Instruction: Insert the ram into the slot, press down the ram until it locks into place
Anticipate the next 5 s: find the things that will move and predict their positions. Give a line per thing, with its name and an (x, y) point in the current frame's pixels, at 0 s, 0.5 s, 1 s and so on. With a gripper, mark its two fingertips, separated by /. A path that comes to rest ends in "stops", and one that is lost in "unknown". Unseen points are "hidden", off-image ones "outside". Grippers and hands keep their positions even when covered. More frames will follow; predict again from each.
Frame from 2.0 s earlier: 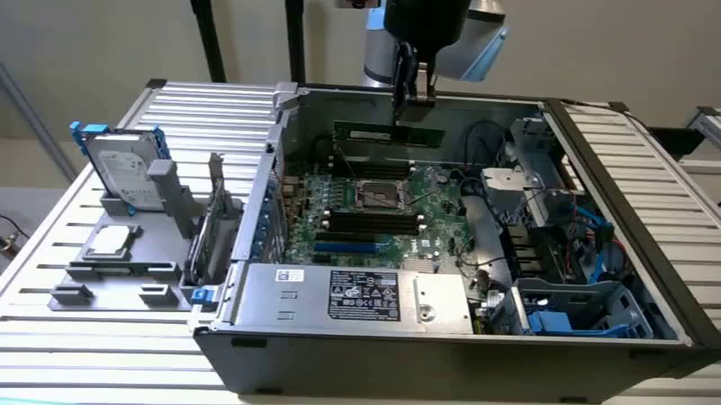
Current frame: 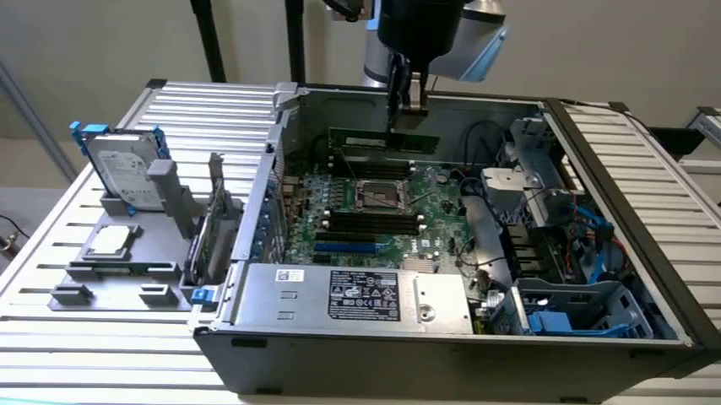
green RAM stick: (383, 142) (379, 147) (376, 152) (378, 158) (380, 163) (382, 169) (382, 173) (381, 178) (381, 183) (380, 188) (379, 192)
black robot gripper: (390, 135)/(391, 130) (385, 141)/(386, 136) (381, 146)/(383, 142) (385, 152)/(386, 147) (388, 158)/(389, 153) (390, 163)/(391, 159) (389, 168)/(390, 164) (388, 174)/(390, 169) (388, 179)/(389, 174) (387, 184)/(389, 180) (387, 189)/(388, 185)

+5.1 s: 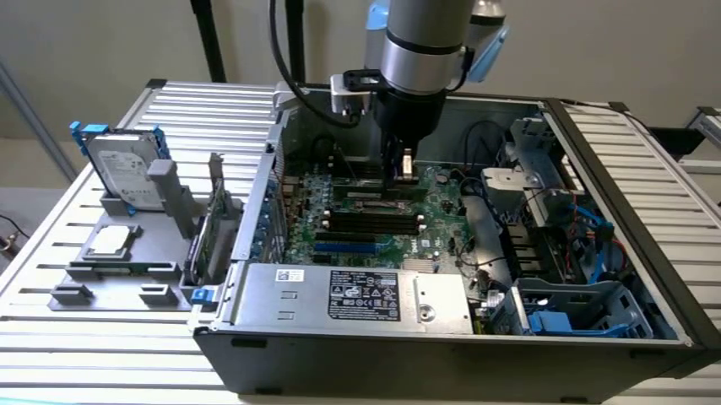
green RAM stick: (379, 192) (378, 199) (377, 206) (377, 212) (376, 216) stops
black robot gripper: (386, 190)/(388, 186) (386, 196)/(387, 192) (385, 203)/(386, 198) (385, 209)/(386, 204) (385, 212)/(386, 208) stops

